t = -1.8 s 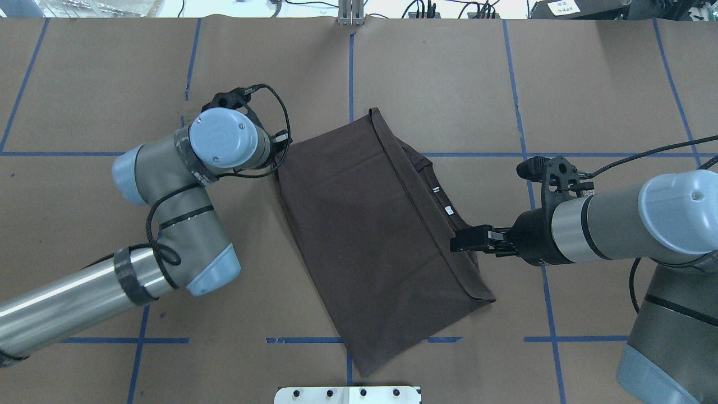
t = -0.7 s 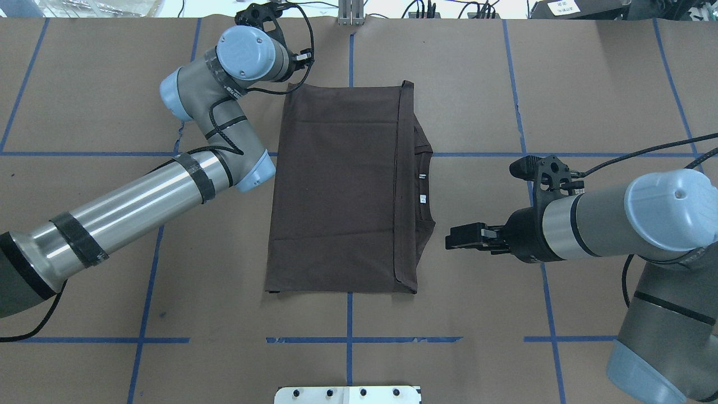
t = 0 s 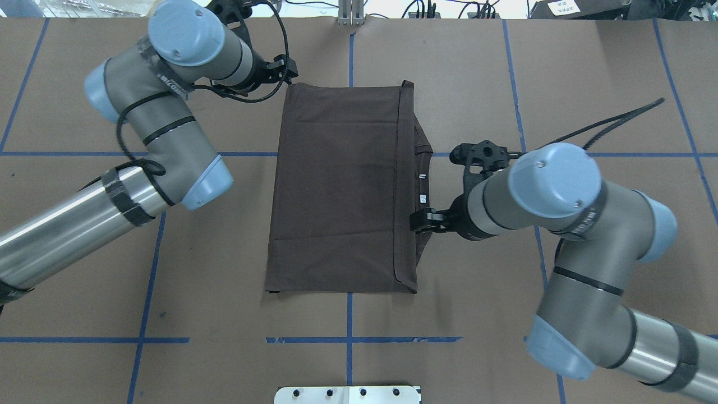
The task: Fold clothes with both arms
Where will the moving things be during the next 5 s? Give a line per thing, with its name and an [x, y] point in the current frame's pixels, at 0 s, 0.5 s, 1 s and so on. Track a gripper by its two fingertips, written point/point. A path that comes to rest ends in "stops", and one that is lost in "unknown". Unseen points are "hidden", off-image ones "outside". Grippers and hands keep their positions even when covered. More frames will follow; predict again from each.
robot's left gripper: [249, 91]/[289, 80] [227, 129]/[275, 118] [231, 146]/[279, 136] stops
robot's right gripper: [419, 230]/[464, 233] [381, 245]/[424, 243] [384, 273]/[427, 269] [390, 279]/[432, 275] [396, 280]/[438, 276] [403, 274]/[446, 270] [422, 264]/[464, 258] [452, 247]/[495, 239] [407, 221]/[449, 213] [404, 226]/[444, 219] [405, 234]/[446, 227]

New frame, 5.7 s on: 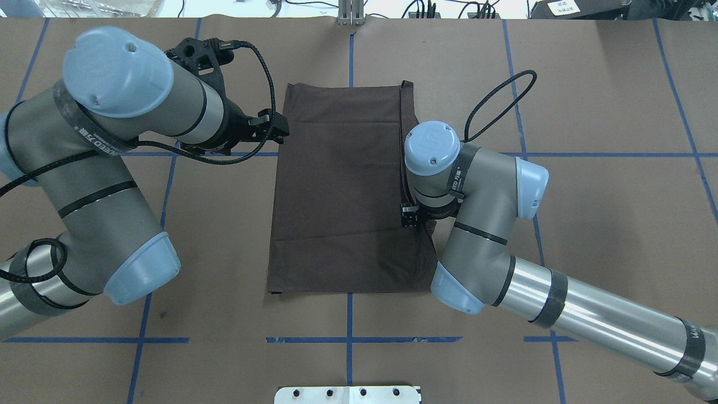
dark brown T-shirt: [350, 190] [359, 191] [367, 191] stops
robot's left gripper: [231, 149]/[279, 139] [234, 147]/[282, 137] [245, 179]/[291, 164] [276, 271]/[317, 248] [279, 304]/[316, 281] [285, 301]/[320, 279] [289, 299]/[321, 280] [295, 297]/[320, 282] [302, 293]/[315, 285] [306, 292]/[312, 288] [311, 288]/[312, 287]
robot's right gripper: [419, 228]/[459, 221] [446, 218]/[486, 211] [438, 202]/[481, 196] [429, 187]/[475, 184] [424, 186]/[471, 184] [424, 185]/[471, 183] [425, 184]/[472, 182] [426, 182]/[473, 181] [426, 182]/[473, 180] [426, 182]/[474, 181] [416, 194]/[464, 200]

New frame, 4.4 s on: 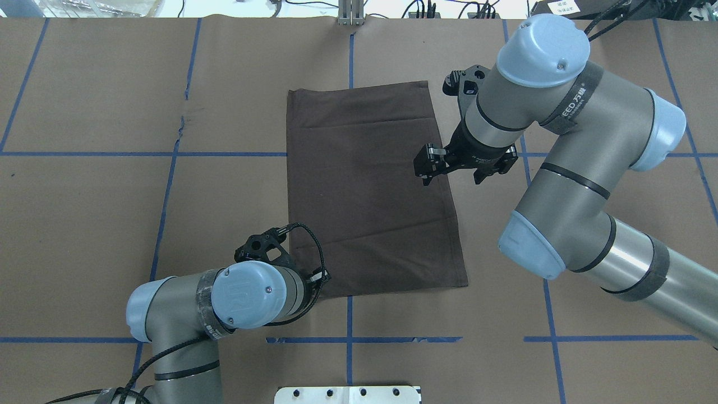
robot's left gripper: [305, 292]/[313, 287] [310, 288]/[312, 288] [311, 283]/[312, 283] [311, 282]/[312, 281] [311, 281]/[312, 280] [311, 279]/[312, 279] stops
robot's right gripper: [426, 182]/[473, 180] [421, 189]/[469, 193] [394, 222]/[438, 240] [407, 248]/[443, 275] [412, 260]/[446, 288] [412, 262]/[447, 289] [414, 262]/[448, 289] [415, 262]/[449, 289] [419, 267]/[441, 284] [422, 269]/[434, 278] [422, 265]/[423, 266]

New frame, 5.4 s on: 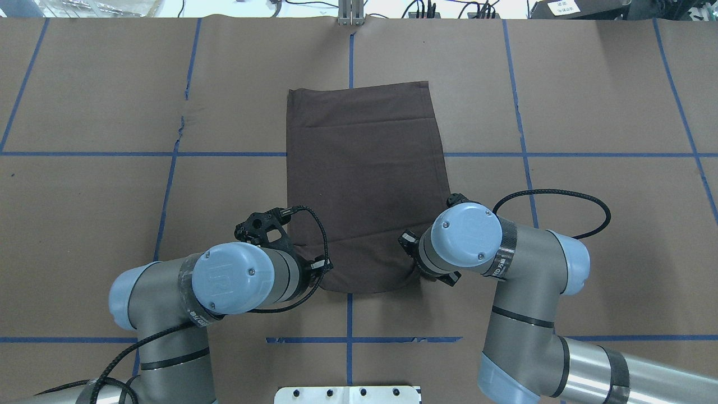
dark brown T-shirt: [368, 187] [362, 203] [361, 218] [360, 204] [361, 184] [359, 172] [357, 160] stops
robot's left gripper: [311, 275]/[312, 275] [308, 294]/[310, 293] [298, 313]/[299, 312] [298, 254]/[300, 254] [292, 174]/[293, 173] [297, 153]/[299, 153] [277, 88]/[285, 81] [250, 75]/[281, 53] [232, 100]/[265, 80] [210, 106]/[244, 86] [201, 105]/[235, 84]
robot's right gripper: [419, 263]/[421, 264] [412, 284]/[414, 285] [410, 302]/[412, 303] [408, 243]/[409, 245] [405, 180]/[406, 181] [396, 153]/[398, 154] [402, 103]/[407, 109] [415, 62]/[441, 86] [419, 73]/[452, 94] [391, 99]/[427, 112] [383, 119]/[421, 122]

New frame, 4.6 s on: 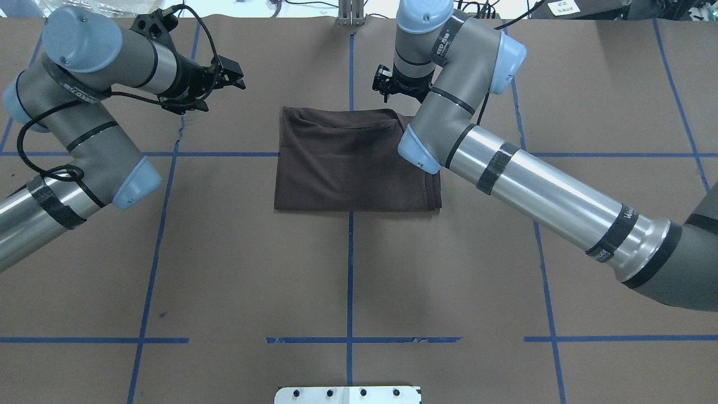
robot's left gripper: [208, 106]/[242, 86] [201, 105]/[235, 84] [203, 107]/[236, 87] [204, 107]/[238, 86] [206, 105]/[240, 85] [185, 106]/[219, 86] [64, 102]/[102, 92] outside outside outside outside
robot's right gripper: [388, 102]/[425, 113] [384, 121]/[422, 122] [397, 132]/[435, 126] [407, 134]/[443, 125] [423, 123]/[460, 114] [465, 96]/[504, 86] [575, 89]/[619, 84] [710, 119]/outside outside outside outside

